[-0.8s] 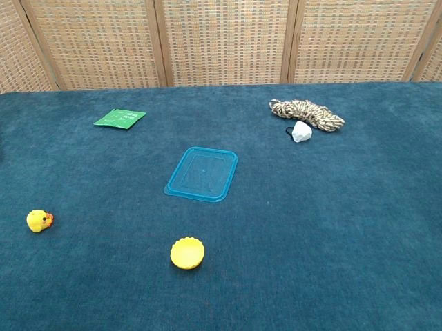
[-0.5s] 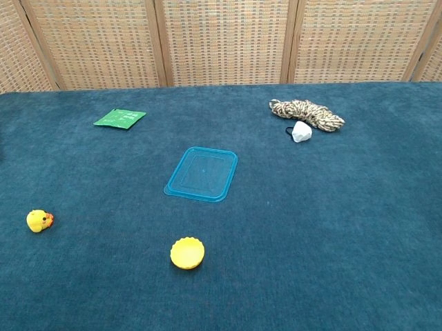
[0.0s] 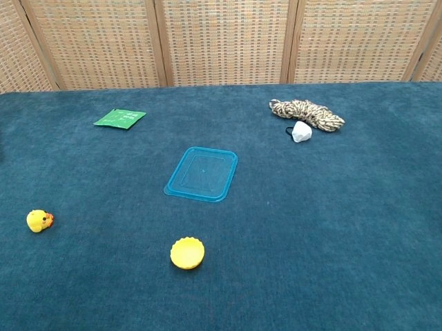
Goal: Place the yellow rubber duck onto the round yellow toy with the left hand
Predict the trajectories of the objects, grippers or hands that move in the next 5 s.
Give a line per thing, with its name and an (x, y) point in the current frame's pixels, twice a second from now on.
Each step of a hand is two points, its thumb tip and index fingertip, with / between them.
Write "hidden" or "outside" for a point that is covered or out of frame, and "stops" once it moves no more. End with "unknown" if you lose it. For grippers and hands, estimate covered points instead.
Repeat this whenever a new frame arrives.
yellow rubber duck: (39, 221) (39, 221) (39, 221) (39, 221) (39, 221) (39, 221) (38, 222) (39, 222) (54, 204) (125, 204) (170, 225)
left robot hand: outside outside outside (0, 215)/(26, 188) (4, 221)/(33, 195) (16, 227)/(46, 203) (24, 232)/(48, 211) (29, 232)/(48, 214) (45, 214)/(63, 198) (115, 214)/(134, 198) (160, 234)/(180, 218)

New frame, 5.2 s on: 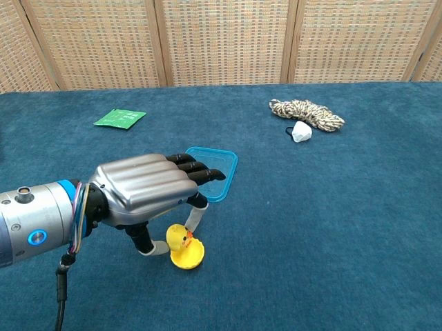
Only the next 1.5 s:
yellow rubber duck: (178, 237) (182, 248) (186, 250) (186, 251)
left robot hand: (168, 247)/(189, 230) (171, 257)/(192, 240) (171, 249)/(213, 217) (83, 212)/(134, 132)

